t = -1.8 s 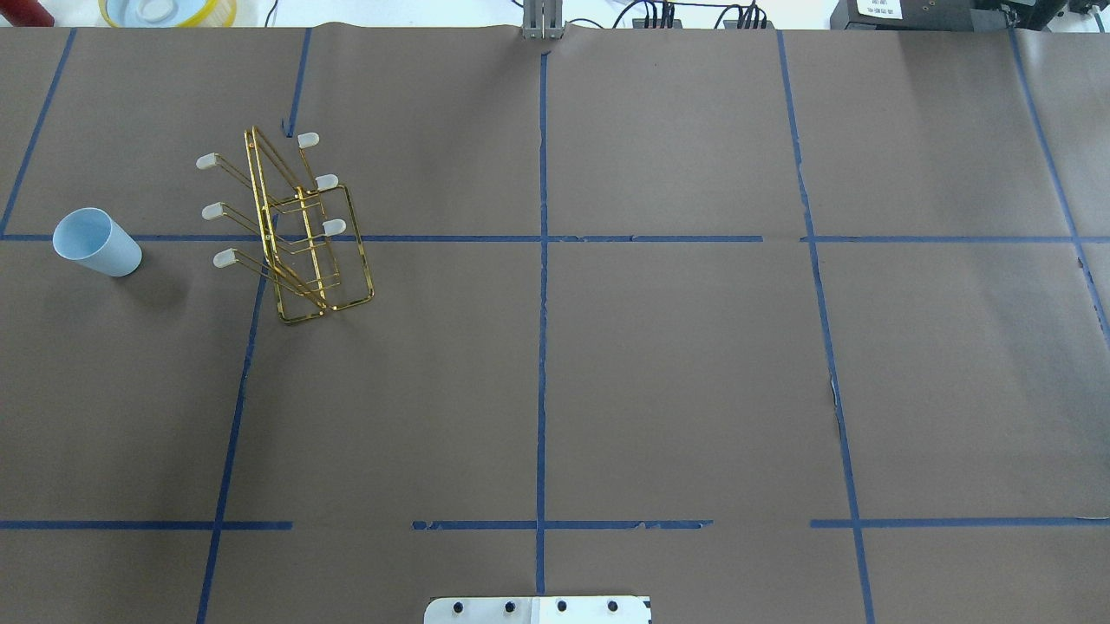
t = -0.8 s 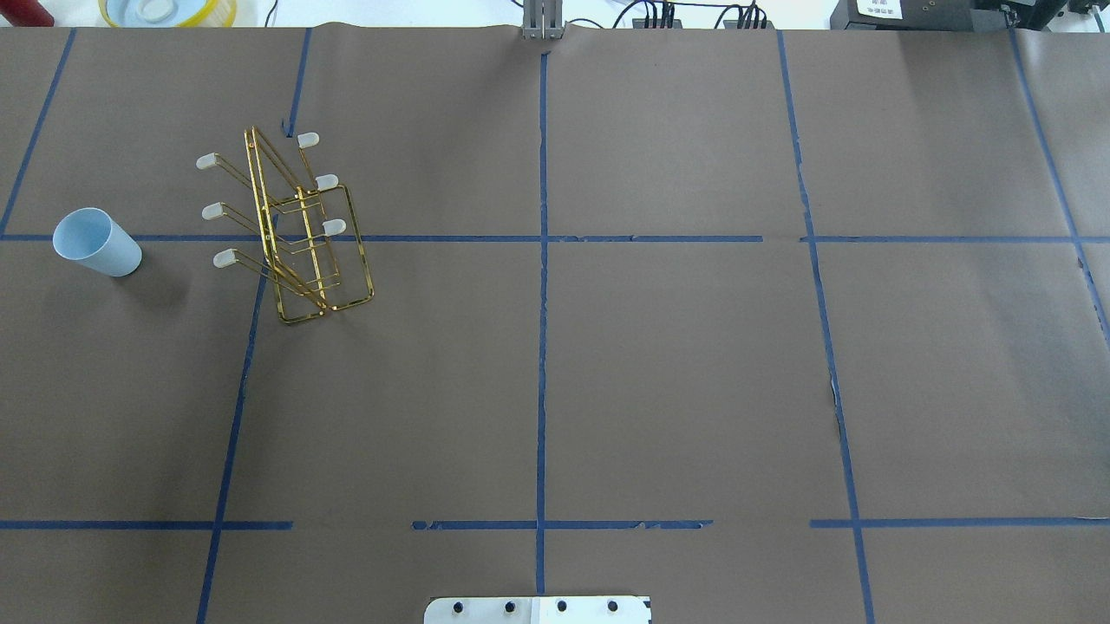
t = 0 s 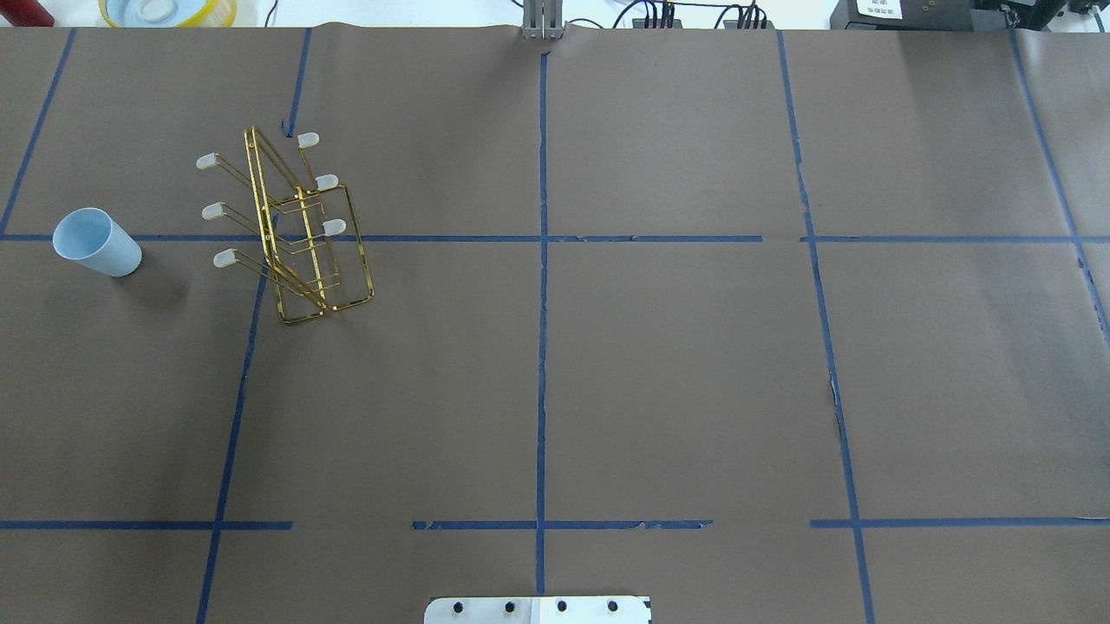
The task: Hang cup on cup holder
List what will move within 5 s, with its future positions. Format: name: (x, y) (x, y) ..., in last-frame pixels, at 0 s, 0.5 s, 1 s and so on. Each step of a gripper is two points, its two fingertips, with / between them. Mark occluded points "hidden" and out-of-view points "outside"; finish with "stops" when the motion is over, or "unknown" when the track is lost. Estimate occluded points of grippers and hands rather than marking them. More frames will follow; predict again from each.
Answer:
robot's left gripper: outside outside outside outside outside outside/(49, 163) (12, 202)/(81, 204) (10, 231)/(79, 229) (21, 241)/(89, 239) (30, 239)/(96, 237) (41, 238)/(107, 236)

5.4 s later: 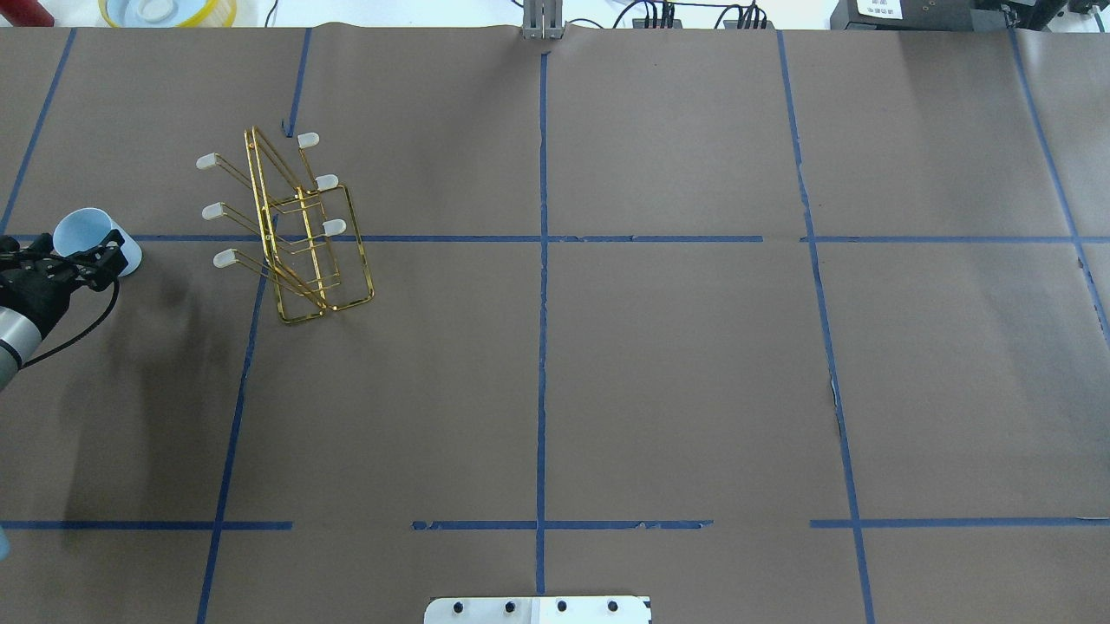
light blue cup: (97, 243) (97, 243) (97, 243) (97, 243) (96, 238) (95, 234) (97, 234) (97, 227) (97, 219) (71, 212) (57, 209)
robot's left gripper: (53, 238)/(117, 236) (67, 243)/(130, 242) (82, 255)/(144, 254) (80, 259)/(143, 259) (74, 245)/(136, 243) (83, 242)/(144, 239) (94, 246)/(148, 243) (100, 243)/(143, 240) (107, 232)/(148, 230) (80, 223)/(126, 225) (52, 211)/(106, 222)

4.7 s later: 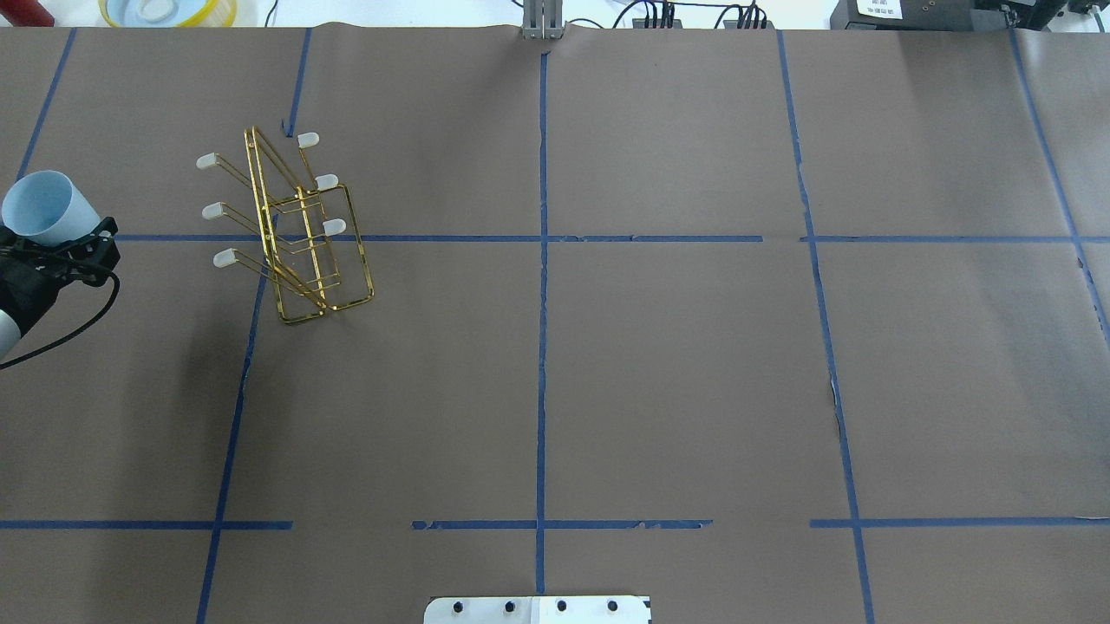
light blue cup: (52, 210) (61, 208) (64, 198) (66, 186) (70, 197) (67, 190) (88, 201) (115, 218) (142, 236) (165, 248) (183, 251)
robot's left gripper: (61, 216)/(112, 223) (62, 211)/(118, 228) (50, 182)/(105, 216) (17, 148)/(62, 189) (20, 150)/(43, 187) (31, 137)/(26, 168) (76, 150)/(45, 173) (117, 176)/(90, 195) (134, 196)/(107, 213) (155, 206)/(127, 222) (174, 210)/(145, 225)

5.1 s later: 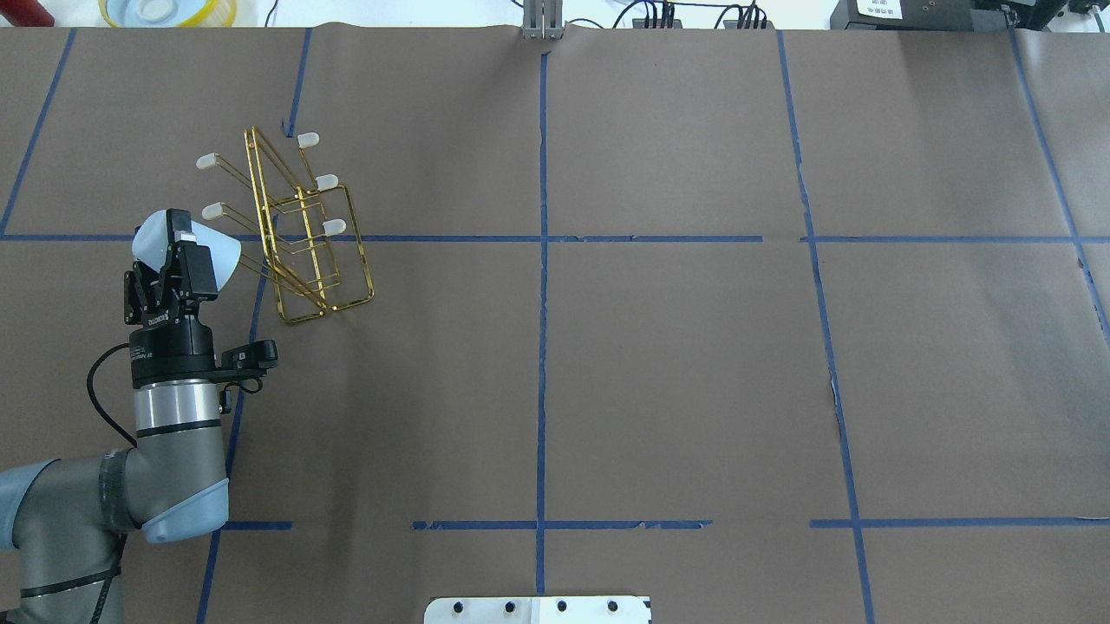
light blue cup: (187, 251) (205, 256) (219, 260) (230, 265) (238, 269) stops
robot's left gripper: (178, 211)/(149, 226) (200, 216)/(170, 230) (215, 222)/(184, 236) (226, 226)/(185, 244) (223, 226)/(180, 245) (165, 217)/(129, 239) (69, 207)/(71, 234) (17, 208)/(83, 238) (45, 229)/(140, 256) (88, 253)/(167, 258) (108, 248)/(169, 245)

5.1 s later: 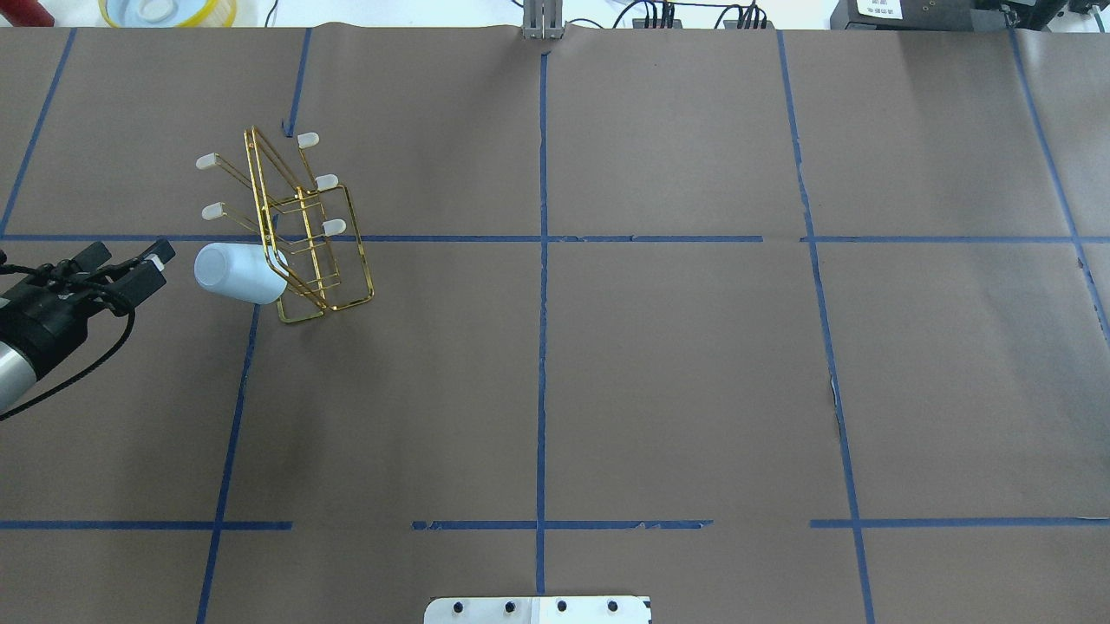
robot's left gripper: (107, 247)/(168, 246) (63, 239)/(129, 250) (1, 248)/(68, 265) outside outside outside outside outside outside outside outside

